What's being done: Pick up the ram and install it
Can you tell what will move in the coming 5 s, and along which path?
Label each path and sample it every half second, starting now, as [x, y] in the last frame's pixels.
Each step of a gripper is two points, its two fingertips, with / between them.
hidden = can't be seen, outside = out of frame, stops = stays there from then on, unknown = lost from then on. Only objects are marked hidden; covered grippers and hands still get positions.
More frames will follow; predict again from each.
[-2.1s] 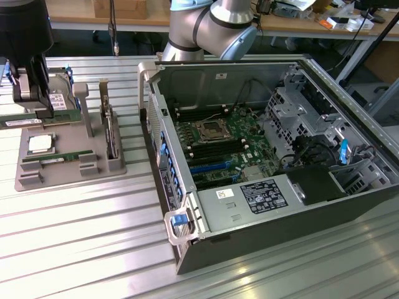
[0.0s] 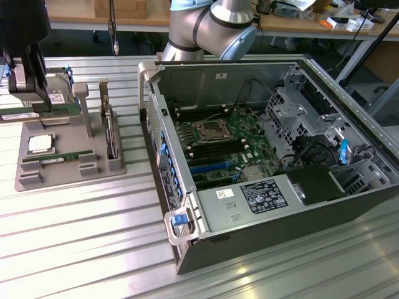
green RAM stick: [32, 114] [32, 112] [31, 110] [30, 108] [29, 105] [28, 103] [27, 100] [25, 98] [24, 95] stops
gripper: [43, 108]/[43, 108] [43, 106]/[43, 107] [42, 105]/[42, 105] [41, 102]/[41, 103] [40, 100]/[40, 101] [39, 98]/[39, 99] [38, 95]/[38, 95] [37, 91]/[37, 92] [36, 89]/[36, 89] stops

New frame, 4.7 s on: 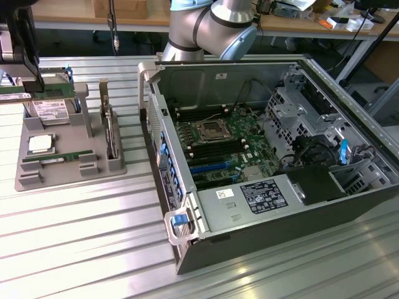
green RAM stick: [22, 93] [24, 93] [27, 93] [30, 93] [33, 93] [36, 93] [38, 92] [40, 92] [43, 92] stops
gripper: [36, 88]/[36, 89] [37, 88]/[37, 89] [41, 88]/[41, 89] [43, 88]/[43, 88] [47, 87]/[47, 88] [49, 87]/[49, 88] [51, 87]/[51, 88] [53, 87]/[53, 88] [55, 87]/[55, 88] stops

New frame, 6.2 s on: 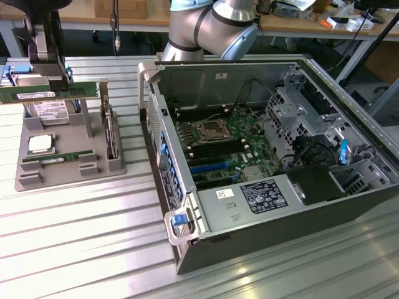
green RAM stick: [48, 92] [49, 92] [51, 92] [52, 92] [53, 92] [55, 92] [56, 92] [57, 92] stops
gripper: [60, 87]/[60, 88] [62, 87]/[62, 87] [63, 87]/[63, 87] [65, 87]/[65, 87] [66, 86]/[66, 87] [67, 86]/[67, 87] [69, 86]/[69, 87] [70, 86]/[70, 87] stops

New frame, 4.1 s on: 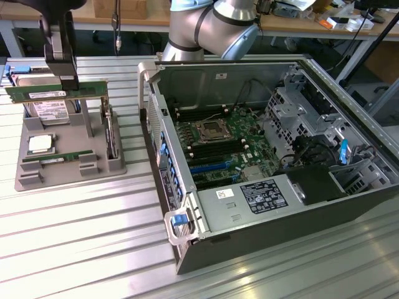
green RAM stick: [59, 92] [59, 92] [60, 92] [61, 92] [63, 91] [65, 91] [68, 91] [70, 91] [71, 91] [73, 91] [75, 90]
gripper: [71, 86]/[71, 87] [72, 86]/[72, 87] [72, 86]/[72, 87] [73, 86]/[73, 87] [75, 86]/[75, 87] [77, 86]/[77, 87] [80, 86]/[80, 86] [82, 86]/[83, 86] [84, 86]/[84, 86] stops

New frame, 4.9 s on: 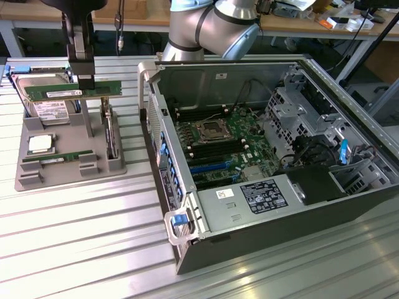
green RAM stick: [74, 90] [76, 90] [77, 90] [79, 90] [80, 90] [82, 90] [83, 90] [84, 90] stops
gripper: [87, 85]/[87, 86] [89, 85]/[89, 86] [90, 85]/[90, 86] [92, 85]/[92, 86] [93, 85]/[93, 86] [95, 85]/[95, 86] [96, 85]/[96, 86] [97, 85]/[97, 86] stops

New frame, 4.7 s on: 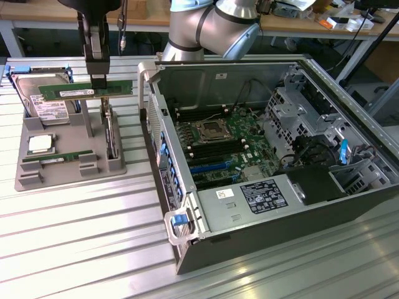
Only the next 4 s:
green RAM stick: [87, 90] [88, 90] [89, 90] [92, 90] [95, 90] [98, 90] [101, 89] [103, 89] [106, 89]
gripper: [99, 85]/[99, 86] [100, 85]/[100, 86] [101, 85]/[101, 85] [104, 85]/[105, 85] [107, 84]/[107, 85] [110, 84]/[110, 85] [114, 84]/[114, 85] [116, 84]/[116, 85] [118, 84]/[118, 85]

